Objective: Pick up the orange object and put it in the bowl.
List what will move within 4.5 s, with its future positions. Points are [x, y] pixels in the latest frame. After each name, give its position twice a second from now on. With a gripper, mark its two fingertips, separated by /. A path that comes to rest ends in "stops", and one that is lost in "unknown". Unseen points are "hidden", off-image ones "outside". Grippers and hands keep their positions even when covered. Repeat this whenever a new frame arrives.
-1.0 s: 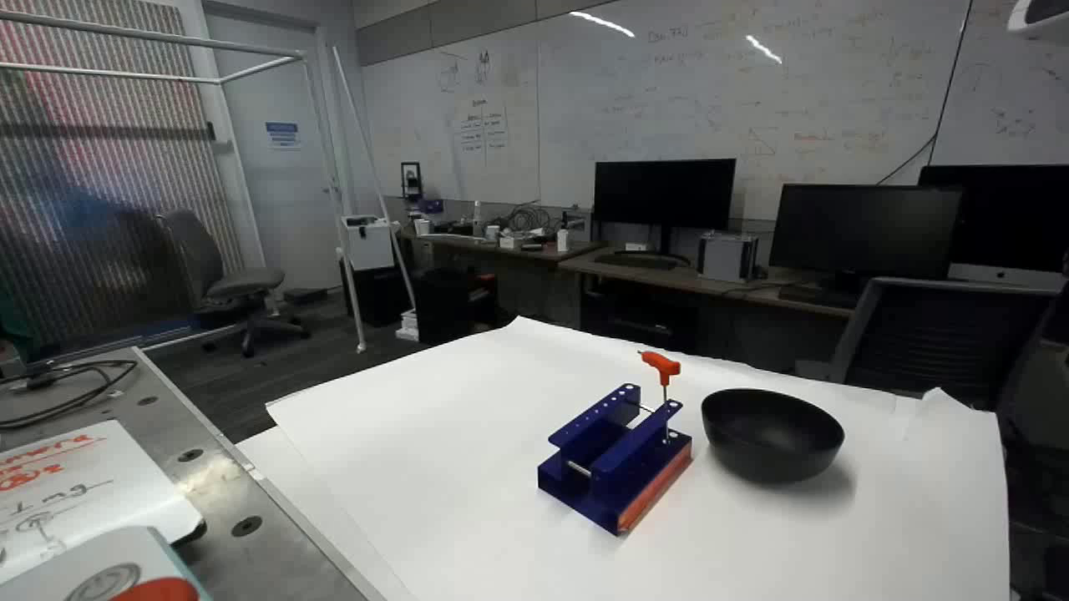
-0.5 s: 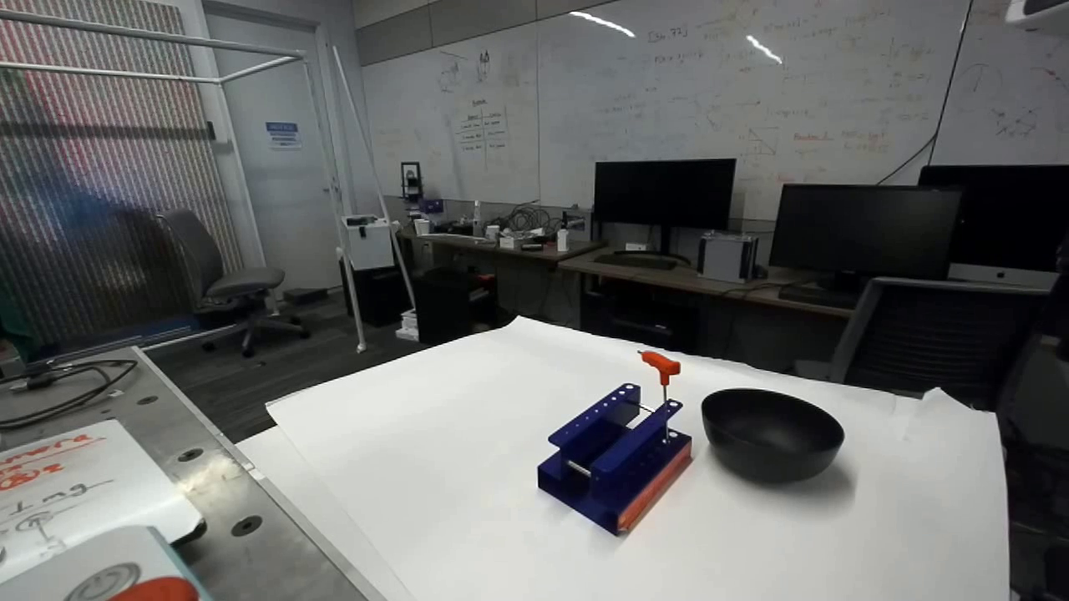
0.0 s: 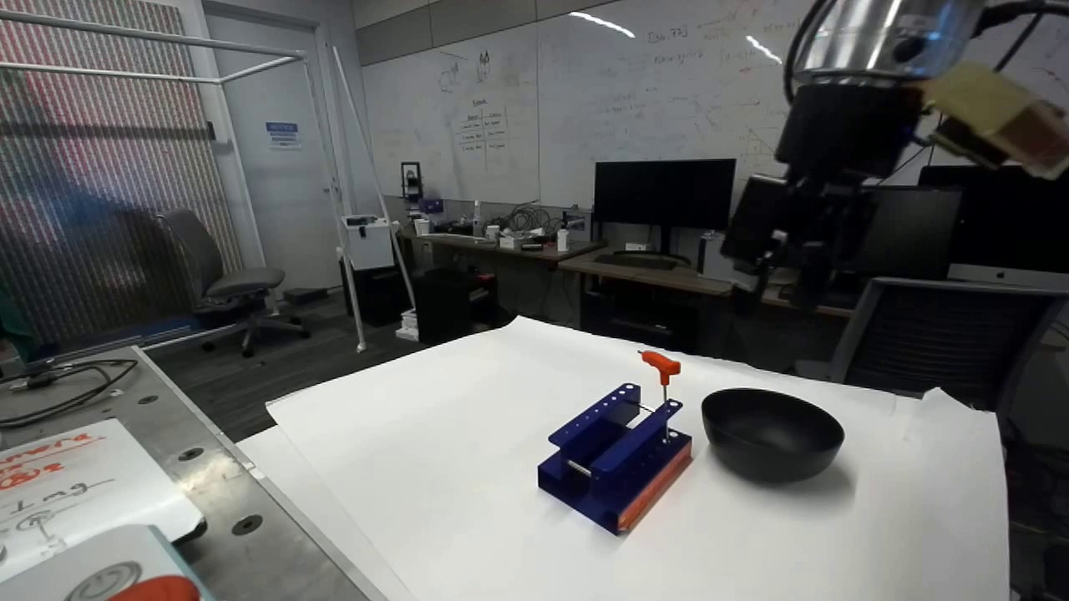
orange T-handle hex key: [663, 379] [663, 379] [663, 379] [663, 379] [666, 382] [666, 366] [742, 303] [750, 317] [727, 362] [705, 404]
black robot gripper: [742, 311]/[803, 314] [675, 321]/[743, 319] [643, 351]/[708, 345] [629, 384]/[688, 373] [644, 390]/[675, 383] [656, 368]/[670, 364] [727, 302]/[741, 299] [750, 323]/[774, 317] [750, 379]/[787, 369] [750, 431]/[798, 417]

